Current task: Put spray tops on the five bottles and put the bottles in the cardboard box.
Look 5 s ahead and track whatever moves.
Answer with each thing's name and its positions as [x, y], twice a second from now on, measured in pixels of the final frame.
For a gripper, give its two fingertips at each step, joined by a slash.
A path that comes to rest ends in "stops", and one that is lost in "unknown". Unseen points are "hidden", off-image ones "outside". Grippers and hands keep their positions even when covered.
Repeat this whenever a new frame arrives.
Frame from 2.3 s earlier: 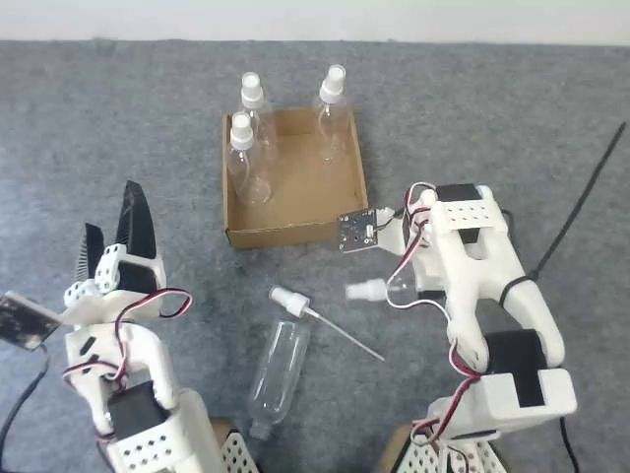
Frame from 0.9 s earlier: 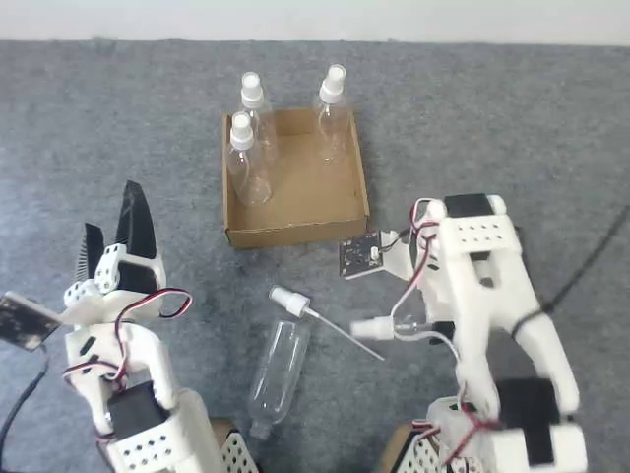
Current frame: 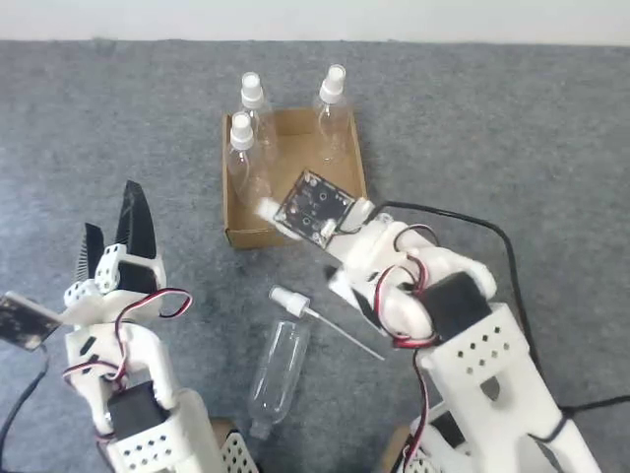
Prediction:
clear bottle with white spray top: [310, 243] [264, 253] [267, 263] [277, 258] [287, 250] [291, 258] [292, 276] [292, 277] [302, 264] [300, 230] [297, 195]
left gripper: [87, 224]/[129, 181] [131, 211]/[181, 180] [167, 214]/[224, 193] [185, 221]/[244, 210] [200, 229]/[258, 228] [212, 233]/[269, 239] [222, 235]/[278, 245] [190, 230]/[253, 222] [109, 238]/[162, 202] [107, 238]/[159, 201] [104, 237]/[156, 199]
right gripper: [326, 274]/[348, 245] [271, 281]/[291, 248] [262, 287]/[287, 254] [266, 278]/[296, 249] [272, 267]/[305, 243] [274, 272]/[307, 250] [274, 290]/[306, 265] [271, 291]/[305, 266] [282, 273]/[316, 251] [280, 236]/[314, 216] [278, 199]/[312, 182]

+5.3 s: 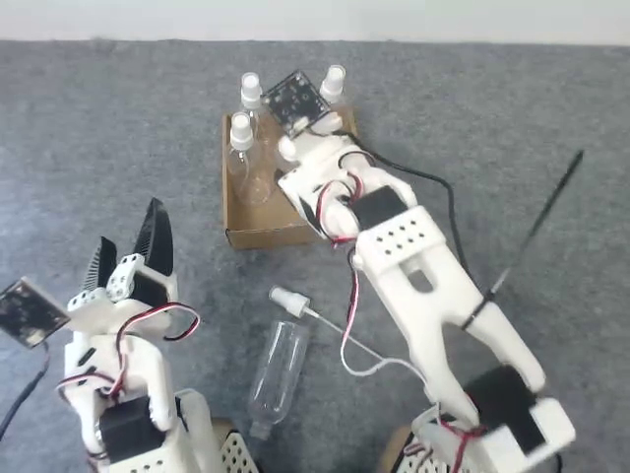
clear bottle with white spray top: [295, 174] [298, 172] [292, 158] [293, 158] [295, 158] [296, 161] [299, 159] hidden hidden hidden hidden
right gripper: [277, 176]/[311, 161] [279, 169]/[314, 157] [277, 162]/[311, 150] [277, 162]/[312, 150] [277, 164]/[313, 152] [278, 167]/[314, 156] [280, 169]/[319, 158] [282, 171]/[326, 157] [279, 174]/[330, 158] [279, 183]/[334, 163] [286, 188]/[340, 167]

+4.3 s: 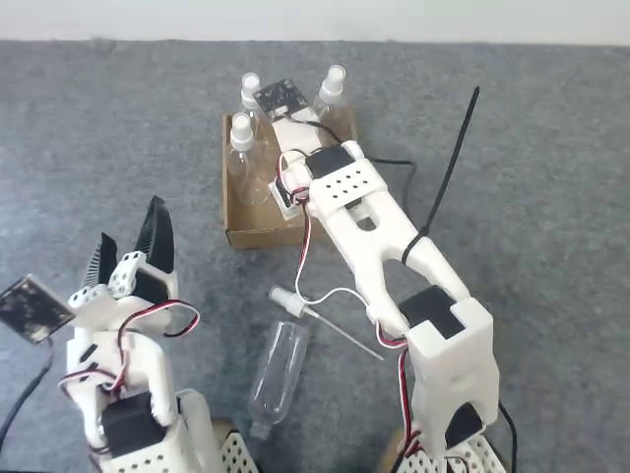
clear bottle without top: [279, 377] [279, 377] [279, 377] [279, 377] [279, 377] [279, 377] [276, 379] [273, 367] [279, 348] [320, 316] [360, 284]
left gripper: [103, 233]/[156, 195] [103, 233]/[156, 196] [84, 240]/[133, 198] [79, 241]/[128, 199] [63, 246]/[111, 201] stops
right gripper: [277, 180]/[332, 162] [282, 186]/[337, 165] [294, 191]/[347, 169] [296, 231]/[351, 208] [270, 290]/[327, 272] [257, 336]/[316, 324] [258, 349]/[312, 346] [256, 339]/[303, 340] [264, 322]/[303, 328] [313, 290]/[346, 305] [362, 258]/[389, 282]

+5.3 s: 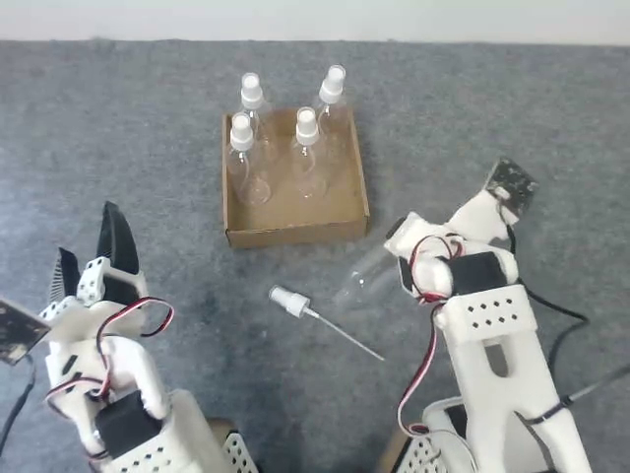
clear bottle without top: [385, 265] [389, 265] [390, 269] [393, 270] [399, 272] [401, 273] [401, 273] [401, 273] [401, 273] [401, 273] hidden
right gripper: [392, 239]/[414, 268] [394, 239]/[417, 270] [394, 242]/[417, 277] [395, 243]/[422, 280] [399, 243]/[433, 285] [405, 257]/[447, 276] [411, 273]/[463, 263] [415, 299]/[448, 258] [413, 314]/[425, 260] [403, 315]/[403, 262] [402, 301]/[394, 249]

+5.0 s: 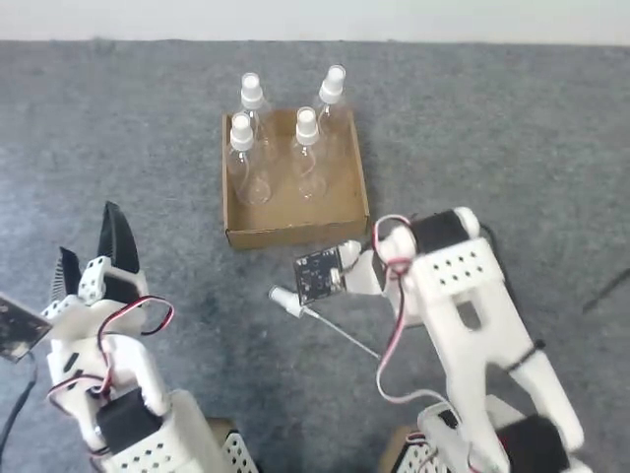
clear bottle without top: hidden [400, 272] [398, 272] [398, 273] hidden hidden hidden hidden [346, 276] [377, 253] [400, 240]
left gripper: [61, 246]/[108, 201] [60, 245]/[109, 201] [60, 245]/[109, 201] [60, 245]/[109, 201] [60, 245]/[109, 201] [60, 243]/[109, 199] [60, 243]/[109, 199] [66, 240]/[116, 198] [116, 230]/[173, 203] [152, 228]/[215, 212] [172, 230]/[237, 222]
right gripper: [402, 301]/[394, 249] [397, 297]/[386, 249] [392, 293]/[382, 252] [391, 294]/[382, 258] [390, 297]/[385, 261] [360, 305]/[362, 270] [344, 316]/[355, 281] [323, 314]/[344, 282] [332, 292]/[360, 266] [360, 261]/[395, 246] [381, 243]/[419, 235]

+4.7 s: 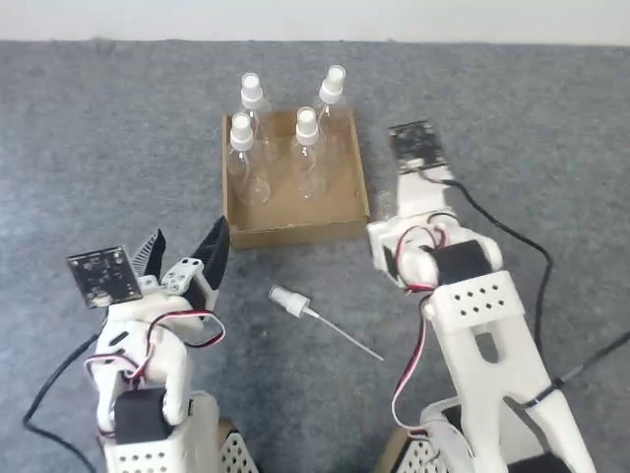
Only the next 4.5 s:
clear bottle without top: [395, 243] [403, 238] [412, 232] stops
white spray top with tube: [317, 316] [317, 316] [317, 316] [317, 316] [317, 316] [317, 317] [318, 317] [318, 318] [318, 319] [301, 327]
left gripper: [159, 229]/[223, 216] [180, 230]/[246, 227] [200, 232]/[269, 237] [227, 248]/[295, 237] [245, 263]/[311, 248] [255, 279]/[312, 263] [263, 295]/[310, 277] [271, 304]/[307, 287] [277, 303]/[302, 289] [281, 300]/[298, 292]
right gripper: [376, 247]/[413, 237] [384, 240]/[422, 233] [392, 232]/[430, 229] stops

